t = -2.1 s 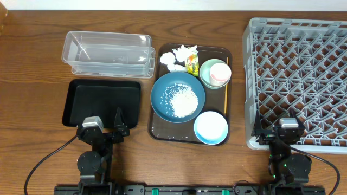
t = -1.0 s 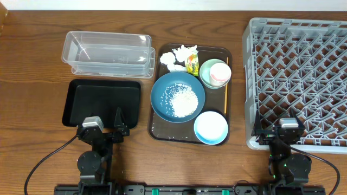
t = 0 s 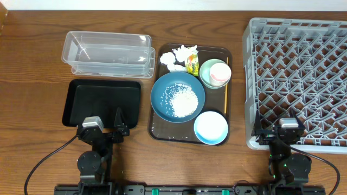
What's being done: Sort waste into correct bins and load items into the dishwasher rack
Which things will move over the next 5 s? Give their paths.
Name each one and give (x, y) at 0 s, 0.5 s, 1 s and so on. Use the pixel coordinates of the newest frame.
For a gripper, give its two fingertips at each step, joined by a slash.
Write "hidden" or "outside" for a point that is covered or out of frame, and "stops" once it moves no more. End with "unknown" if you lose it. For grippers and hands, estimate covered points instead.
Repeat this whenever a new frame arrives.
robot's left gripper: (93, 112)/(120, 109) (93, 112)/(120, 109) (133, 114)/(146, 119) (146, 114)/(158, 119) (157, 93)/(171, 91) (175, 89)/(201, 95) (189, 90)/(213, 97) (193, 94)/(216, 102) (191, 94)/(211, 100) (192, 97)/(208, 101) (195, 99)/(211, 103)

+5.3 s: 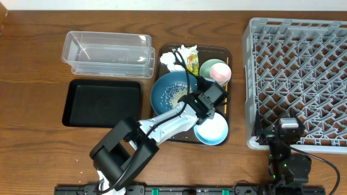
dark blue plate: (178, 97) (178, 97) (176, 96) (176, 96) (176, 96) (176, 96) (176, 97) (173, 96) (157, 88) (139, 86) (126, 86)
white rice: (183, 102) (183, 102) (181, 101) (181, 101) (181, 101) (181, 101) (181, 102) (174, 101) (151, 95) (134, 97) (121, 100)
robot's left gripper: (196, 101)/(210, 105) (198, 101)/(206, 103) (204, 97)/(205, 97) (198, 96)/(212, 99) (196, 99)/(210, 102) (200, 101)/(204, 102) (202, 102)/(203, 102) (203, 99)/(203, 99) (193, 92)/(193, 92) (164, 75)/(164, 75) (143, 68)/(144, 68)

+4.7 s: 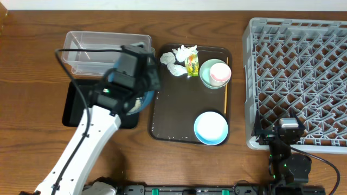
dark blue plate: (132, 87) (123, 86) (119, 86) (119, 89) (119, 91) (116, 92) (111, 93) (106, 94) (102, 94) (102, 92) (98, 87)
white rice: (130, 101) (118, 100) (113, 99) (113, 101) (111, 103) (110, 106) (109, 108) (108, 111) stops
robot's left gripper: (153, 71)/(154, 71) (137, 67)/(138, 67) (125, 67)/(126, 67) (125, 68)/(126, 68) (122, 73)/(123, 72) (116, 72)/(116, 71) (104, 72)/(104, 72) (100, 78)/(100, 78) (94, 76)/(94, 76) (94, 75)/(93, 74) (90, 73)/(90, 72)

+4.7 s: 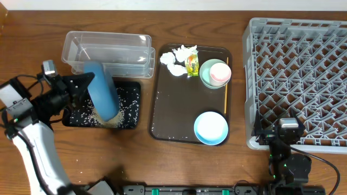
dark blue plate: (101, 91) (96, 84) (146, 88) (163, 85) (173, 88) (176, 92) (178, 94) stops
robot's left gripper: (93, 75)/(93, 74) (91, 70)/(91, 70) (149, 81)/(149, 81) (190, 86)/(190, 86) (198, 88)/(199, 88) (201, 92)/(202, 92) (198, 92)/(204, 93) (190, 89)/(206, 93) (187, 114)/(203, 120) (195, 130)/(211, 132) (188, 128)/(205, 128)

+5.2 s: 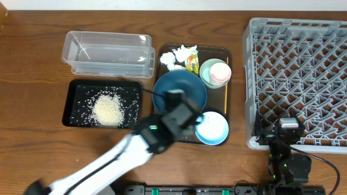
light blue bowl: (211, 128) (211, 128) (211, 128) (211, 128) (211, 128) (211, 128) (211, 128) (211, 128) (211, 128) (212, 128) (229, 111)
robot's left gripper: (173, 117)/(191, 116) (88, 128)/(108, 109) (83, 128)/(103, 106) (67, 144)/(80, 116) stops
robot's right gripper: (258, 110)/(289, 109) (258, 110)/(289, 109) (258, 110)/(289, 109) (242, 115)/(269, 104) (238, 135)/(250, 112) (229, 113)/(242, 94) (186, 124)/(209, 107) (192, 144)/(213, 128) (190, 139)/(203, 131) (197, 138)/(199, 137) (199, 129)/(199, 129)

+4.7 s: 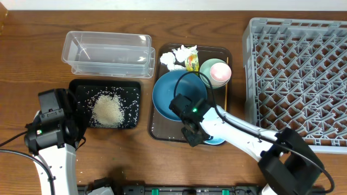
light blue bowl: (212, 128) (240, 100) (280, 72) (316, 50) (305, 51) (317, 62) (317, 72) (317, 81) stops
robot's right gripper: (199, 137)/(199, 137) (206, 110)/(206, 110) (281, 54)/(281, 54) (309, 46)/(309, 46) (304, 50)/(304, 50) (318, 60)/(318, 60) (322, 71)/(322, 73) outside (271, 34)/(286, 41) (180, 79)/(201, 73) (149, 114)/(167, 101)

